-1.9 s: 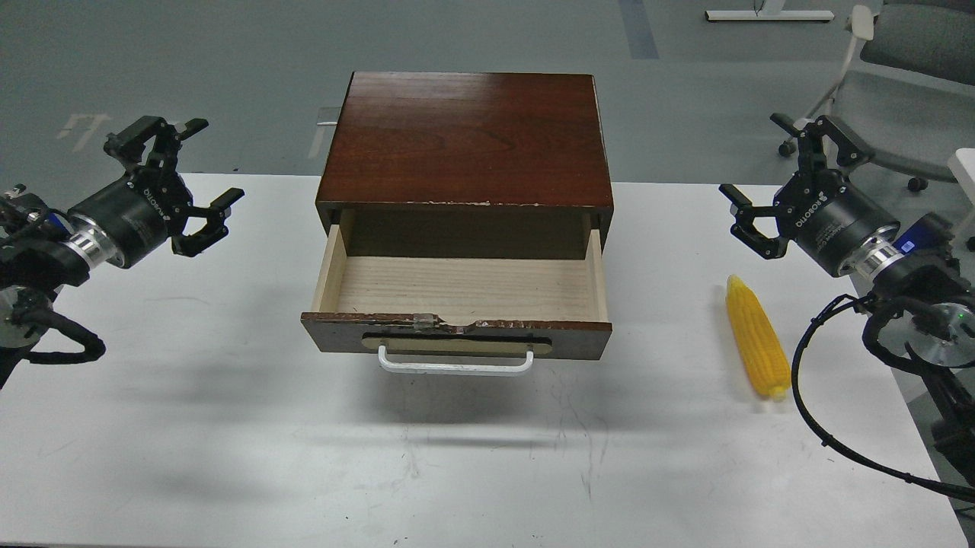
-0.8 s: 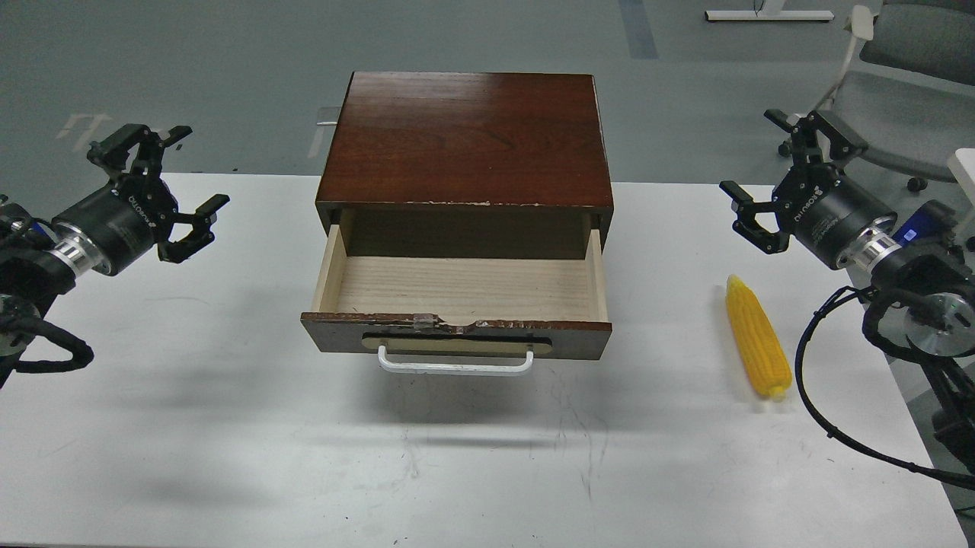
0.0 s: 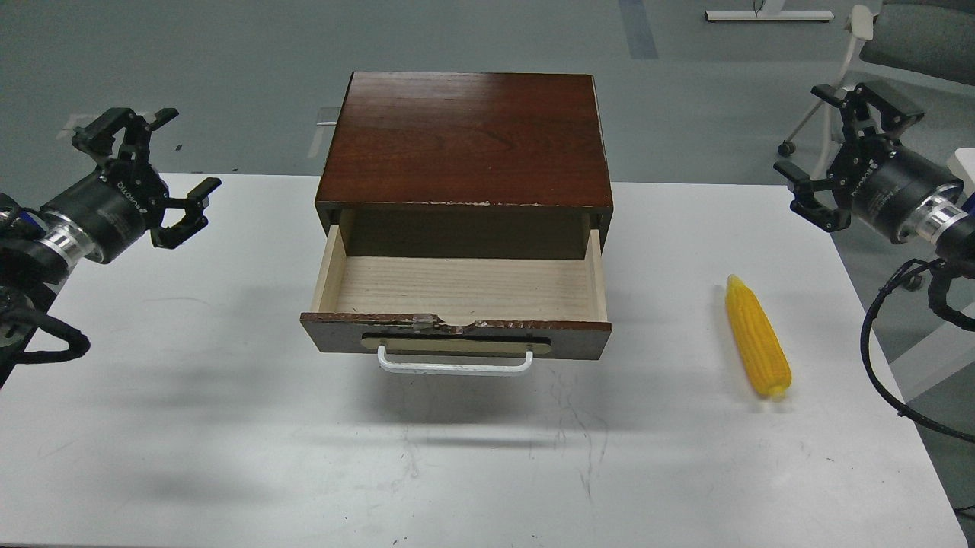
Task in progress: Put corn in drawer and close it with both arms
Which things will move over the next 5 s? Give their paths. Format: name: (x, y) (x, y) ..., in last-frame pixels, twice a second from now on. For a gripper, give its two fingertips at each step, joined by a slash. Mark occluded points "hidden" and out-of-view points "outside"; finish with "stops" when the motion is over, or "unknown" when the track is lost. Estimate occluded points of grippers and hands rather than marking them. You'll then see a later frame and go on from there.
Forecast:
yellow corn cob: (757, 338) (757, 338) (757, 338) (757, 338) (751, 338) (694, 174) (577, 66) (482, 180) (441, 254) (453, 257) (457, 272)
robot's left gripper: (164, 104)/(208, 168) (164, 103)/(207, 168) (178, 117)/(219, 179) (176, 123)/(218, 186) (176, 127)/(218, 189) (177, 127)/(219, 189) (183, 130)/(224, 192) (162, 126)/(203, 189) (160, 129)/(202, 191) (165, 132)/(206, 193) (143, 115)/(190, 177)
robot's right gripper: (820, 91)/(782, 161) (836, 72)/(804, 144) (797, 215)/(859, 220) (725, 307)/(778, 307) (738, 331)/(738, 331) (765, 210)/(765, 210) (540, 103)/(540, 103) (449, 255)/(449, 255) (445, 292)/(460, 221) (431, 285)/(448, 209) outside/(470, 0)

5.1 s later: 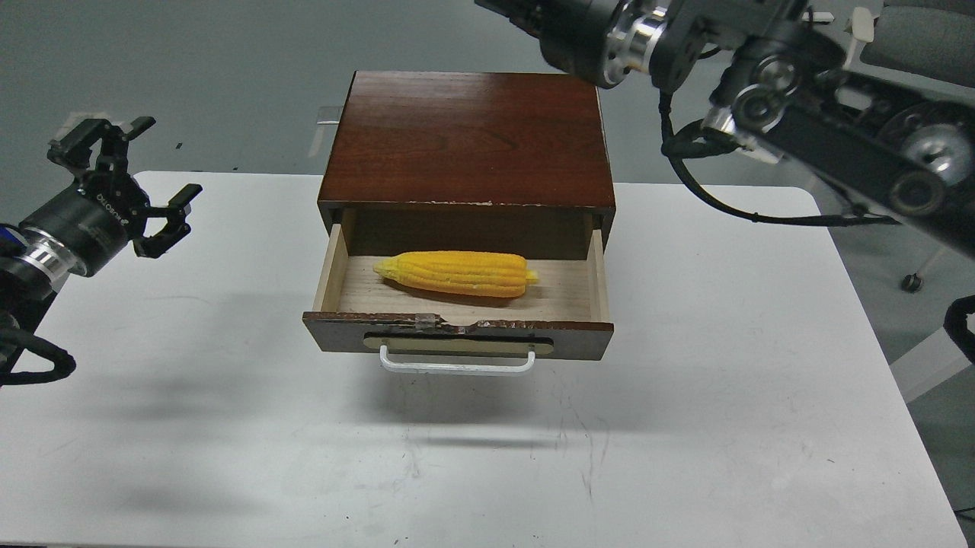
yellow corn cob: (457, 274) (449, 306) stops
robot's left gripper: (140, 111)/(188, 173) (148, 100)/(173, 158) outside/(106, 9) (279, 89)/(279, 89) (321, 177)/(321, 177) (348, 262)/(348, 262) (372, 337)/(370, 336) (387, 421)/(385, 420) (418, 432)/(416, 432) (430, 413)/(428, 414) (427, 398)/(423, 400)
robot's right gripper: outside outside/(775, 17) (856, 71)/(791, 133) (853, 86)/(794, 148) (838, 99)/(784, 162) (814, 120)/(767, 182) (822, 123)/(776, 185) (811, 140)/(770, 201) (813, 144)/(773, 204) (810, 150)/(771, 210) (803, 154)/(766, 215)

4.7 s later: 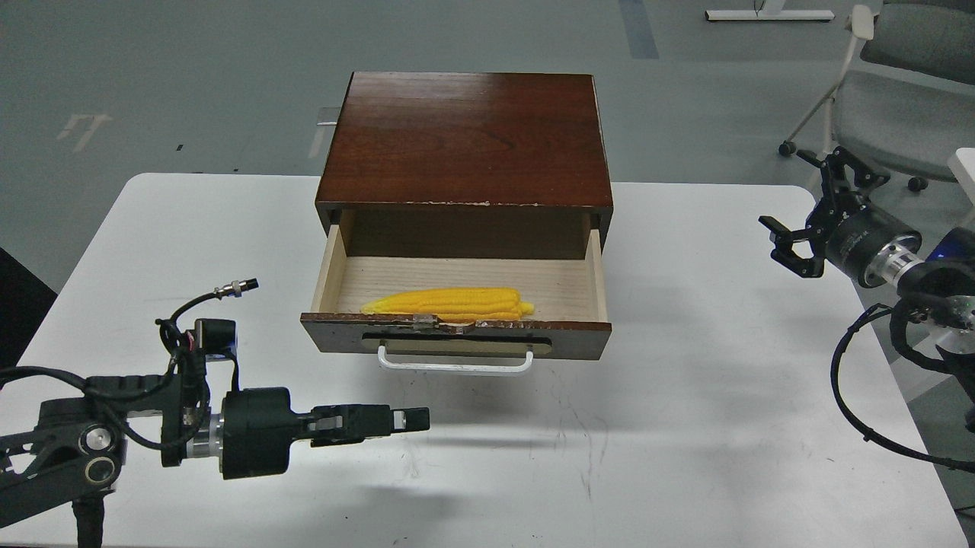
yellow corn cob: (449, 306) (449, 306) (449, 306) (450, 305) (451, 296) (451, 294) (451, 294) (451, 293) (452, 258) (451, 218) (452, 210)
wooden drawer with white handle: (460, 283) (460, 283) (460, 283) (460, 282) (460, 273) (460, 271) (460, 271) (460, 271) (460, 252) (462, 238) (463, 227)
robot's left gripper: (432, 410)/(429, 411) (423, 383)/(419, 385) (435, 373)/(431, 374) (434, 365)/(429, 367) (438, 349)/(433, 351) (442, 342)/(437, 345) (444, 368)/(437, 371) (440, 354)/(432, 357) (449, 325)/(442, 329) (446, 313)/(437, 318) (454, 297)/(444, 303)

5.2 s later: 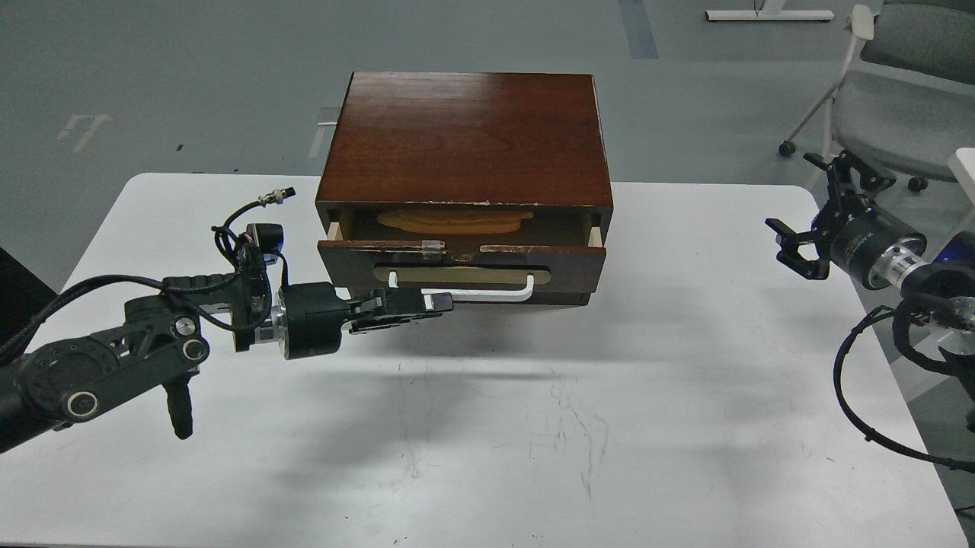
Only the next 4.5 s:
wooden drawer with white handle: (463, 222) (465, 215) (465, 204) (466, 196) stops
robot's left gripper: (453, 291)/(444, 297) (462, 282)/(452, 288) (473, 269)/(462, 276) (484, 256)/(472, 264) (485, 247)/(472, 256) (489, 249)/(475, 257) (490, 279)/(476, 286) (405, 153)/(395, 184) (153, 58)/(169, 118) (116, 96)/(143, 157)
robot's right gripper: (810, 159)/(773, 218) (816, 160)/(779, 220) (819, 163)/(782, 222) (822, 165)/(785, 224) (822, 167)/(785, 226) (822, 165)/(785, 224) (822, 166)/(785, 225) (822, 163)/(784, 222) (812, 117)/(771, 179) (745, 82)/(701, 144)

